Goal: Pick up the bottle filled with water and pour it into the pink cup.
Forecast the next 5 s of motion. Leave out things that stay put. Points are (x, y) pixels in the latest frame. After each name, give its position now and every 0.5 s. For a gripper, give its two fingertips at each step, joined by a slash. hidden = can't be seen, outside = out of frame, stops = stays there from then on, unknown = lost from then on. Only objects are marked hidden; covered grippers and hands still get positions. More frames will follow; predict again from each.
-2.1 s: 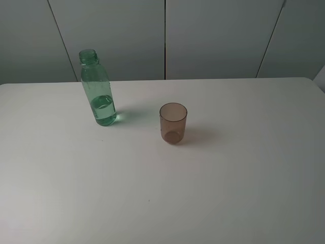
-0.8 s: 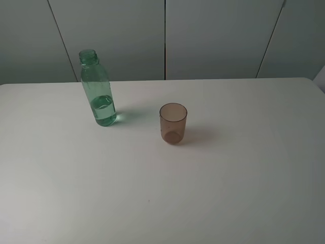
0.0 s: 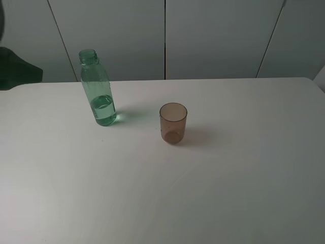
green transparent bottle: (98, 89) (98, 89) (98, 89) (98, 89) (98, 89) (98, 89) (99, 89) (99, 88) (100, 88) (103, 87) (112, 71)
black robot gripper: (42, 75)/(13, 64) (71, 88)/(42, 76) (73, 101)/(43, 88) (84, 103)/(56, 91) (93, 108)/(65, 95) (101, 111)/(74, 98) (111, 109)/(85, 96) (116, 107)/(91, 95) (117, 105)/(94, 95) (118, 103)/(96, 95) (127, 89)/(104, 78)

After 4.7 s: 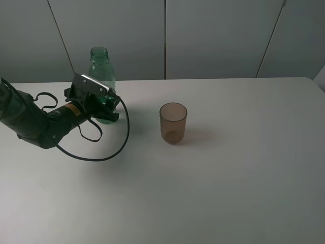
green transparent bottle: (104, 87) (117, 62) (138, 40) (154, 48) (160, 63) (161, 72) (162, 78) (163, 78) (164, 79) (165, 79) (166, 77)
black robot gripper: (119, 103)/(96, 95) (131, 81)/(109, 69) (149, 60)/(130, 42) (161, 65)/(145, 44) (165, 76)/(156, 51) (165, 82)/(164, 58) (164, 86)/(169, 64) (164, 84)/(172, 64) (164, 82)/(174, 64) (164, 80)/(175, 63) (165, 78)/(176, 61)

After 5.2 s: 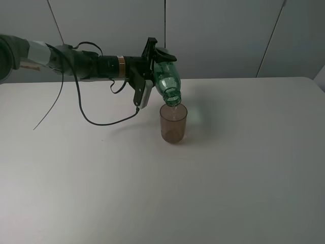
green transparent bottle: (167, 76) (167, 71) (166, 70) (166, 70) (166, 70) (168, 67) (171, 64) (174, 59) (173, 58) (171, 54) (155, 46)
black robot gripper: (166, 77)/(177, 59) (166, 71)/(177, 54) (165, 70)/(177, 53) (165, 69)/(177, 52) (164, 68)/(178, 52) (166, 64)/(181, 50) (168, 60)/(184, 47) (171, 56)/(188, 43) (172, 57)/(187, 42) (172, 58)/(180, 37) (161, 57)/(157, 36)

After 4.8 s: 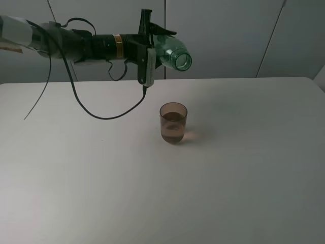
green transparent bottle: (170, 51) (133, 39) (100, 51) (80, 68) (77, 77) (80, 83) (81, 83) (79, 84) stops
black robot gripper: (172, 59)/(176, 34) (146, 53)/(129, 38) (119, 67)/(93, 59) (100, 83)/(73, 76) (96, 90)/(69, 83) (98, 94)/(72, 88) (100, 95)/(72, 87) (101, 99)/(68, 88) (99, 108)/(64, 95) (83, 110)/(48, 96) (56, 101)/(22, 87)

